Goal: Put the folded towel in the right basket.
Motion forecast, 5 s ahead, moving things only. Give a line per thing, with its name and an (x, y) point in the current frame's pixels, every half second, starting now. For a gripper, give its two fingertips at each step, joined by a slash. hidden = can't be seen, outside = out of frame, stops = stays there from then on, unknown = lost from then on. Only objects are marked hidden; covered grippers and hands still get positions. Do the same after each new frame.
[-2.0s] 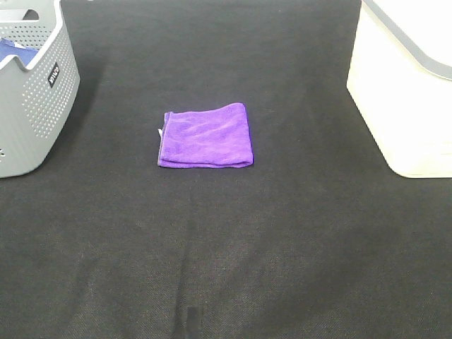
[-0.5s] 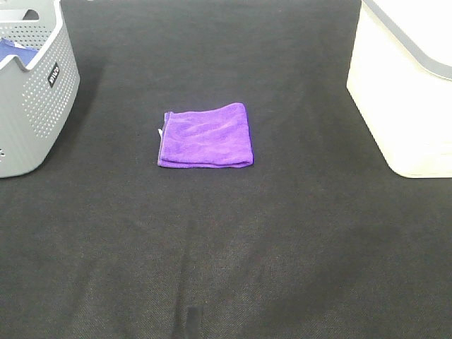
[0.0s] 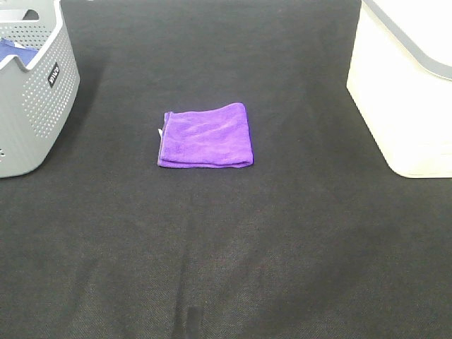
folded purple towel: (206, 137) (206, 137) (206, 137) (206, 137) (206, 137) (206, 137) (206, 137) (206, 137) (206, 137) (211, 112) (217, 84)
black robot gripper: outside outside outside outside outside outside (237, 73)/(289, 90) (231, 107)/(277, 120) (230, 117)/(271, 131) (227, 94)/(258, 105) (225, 66)/(244, 72)

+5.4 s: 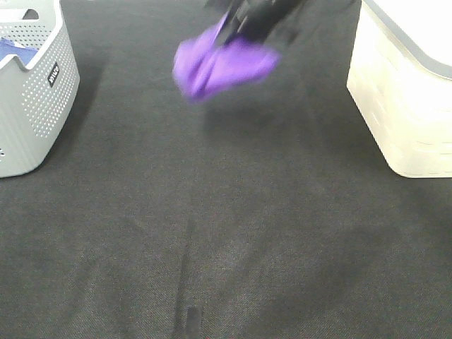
folded purple towel: (221, 61) (374, 10) hidden hidden hidden hidden hidden hidden hidden hidden hidden

